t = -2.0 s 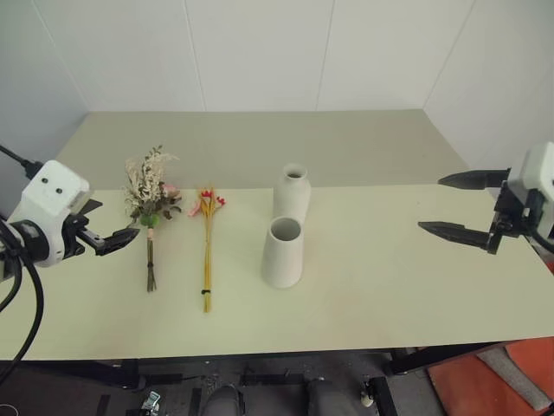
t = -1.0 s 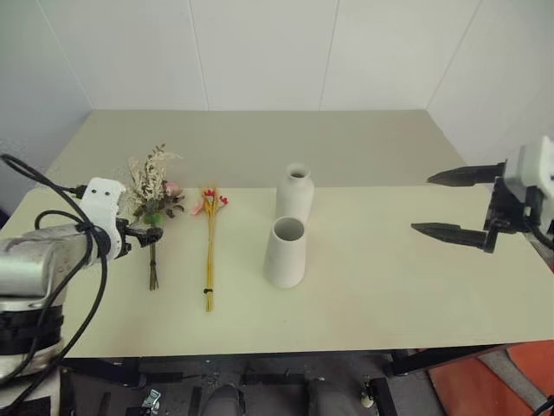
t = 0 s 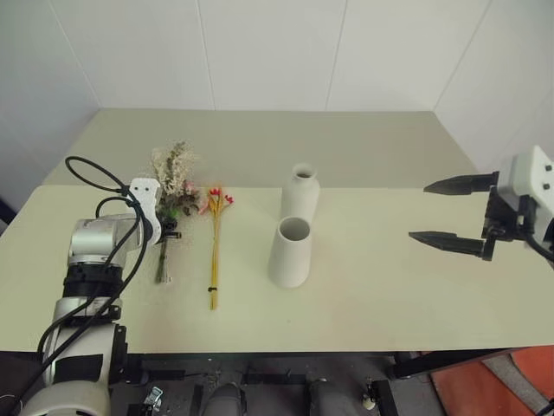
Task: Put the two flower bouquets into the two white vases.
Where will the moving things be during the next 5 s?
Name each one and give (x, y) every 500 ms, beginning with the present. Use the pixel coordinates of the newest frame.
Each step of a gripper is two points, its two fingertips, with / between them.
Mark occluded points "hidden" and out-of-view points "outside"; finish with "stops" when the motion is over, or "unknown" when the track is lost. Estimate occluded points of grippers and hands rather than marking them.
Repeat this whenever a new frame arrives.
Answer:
cream and pink bouquet with green leaves: (171, 202) (145, 88) (177, 54) (240, 48) (255, 64) (263, 69) (292, 77) (325, 85) (323, 92) (320, 99) (332, 126)
left gripper: (174, 224)/(163, 223) (164, 119)/(156, 118) (207, 67)/(202, 69) (262, 61)/(257, 64) (278, 83)/(272, 85) (285, 91)/(279, 93) (306, 102)/(299, 103) (332, 109)/(323, 109) (332, 118)/(317, 113) (343, 145)/(313, 123) (322, 143)/(296, 117)
right gripper: (423, 190)/(409, 234) (427, 190)/(411, 233) (432, 202)/(412, 246) (432, 209)/(409, 253) (441, 205)/(415, 249) (451, 203)/(421, 247) (456, 203)/(424, 247) (458, 203)/(425, 246) (465, 198)/(431, 239) (469, 203)/(435, 242) (468, 207)/(435, 245)

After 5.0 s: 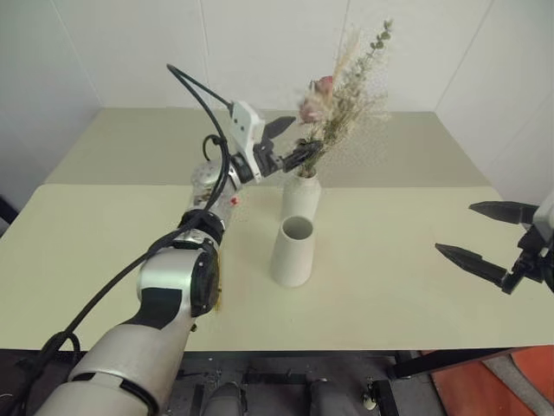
yellow wheat bouquet with red flowers: (219, 240) (220, 240) (221, 240) (223, 241) (223, 241) (221, 240) (182, 74) (240, 56) (289, 101) (291, 145) (281, 177)
left gripper: (322, 143)/(296, 117) (288, 179)/(260, 160) (255, 216)/(225, 204) (247, 240)/(216, 231) (240, 239)/(216, 232) (224, 237)/(216, 235) (198, 94)/(191, 91) (253, 62)/(245, 63) (297, 124)/(290, 121) (302, 172)/(297, 157) (264, 201)/(262, 170)
right gripper: (468, 207)/(435, 245) (461, 198)/(430, 237) (453, 189)/(426, 229) (448, 188)/(422, 228) (454, 190)/(428, 230) (457, 188)/(428, 228) (466, 187)/(437, 227) (459, 224)/(444, 270) (469, 222)/(453, 268) stops

